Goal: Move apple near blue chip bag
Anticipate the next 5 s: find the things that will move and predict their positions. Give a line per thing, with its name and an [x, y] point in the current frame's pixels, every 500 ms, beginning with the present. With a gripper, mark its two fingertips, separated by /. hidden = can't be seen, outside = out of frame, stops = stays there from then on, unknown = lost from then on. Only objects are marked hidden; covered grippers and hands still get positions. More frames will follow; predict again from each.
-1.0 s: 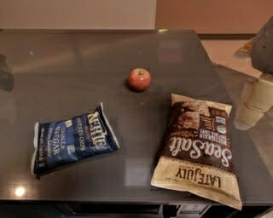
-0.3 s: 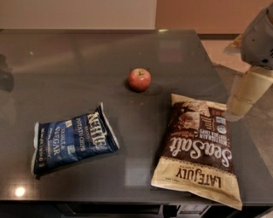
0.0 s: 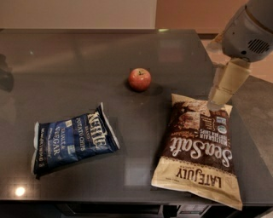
red apple: [139, 80] [139, 80] [139, 80] [139, 80] [139, 80] [139, 80] [139, 81] [139, 81] [140, 81] [138, 87] [134, 95]
robot gripper: [213, 107]/[209, 48] [185, 100]/[183, 47] [165, 99]/[167, 52] [151, 101]/[155, 57] [142, 102]/[147, 61] [137, 101]/[142, 65] [138, 97]/[141, 69] [139, 93]/[140, 74] [141, 91]/[142, 75] [142, 97]/[140, 80] [138, 107]/[136, 87]

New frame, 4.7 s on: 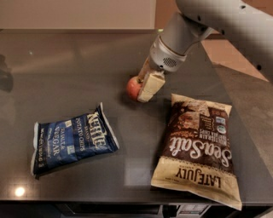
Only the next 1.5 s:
red apple: [138, 89] [133, 98] [129, 104] [126, 107]
robot gripper: [142, 100]/[140, 81] [137, 110]/[134, 90] [133, 117]/[130, 96] [131, 120]/[128, 98]

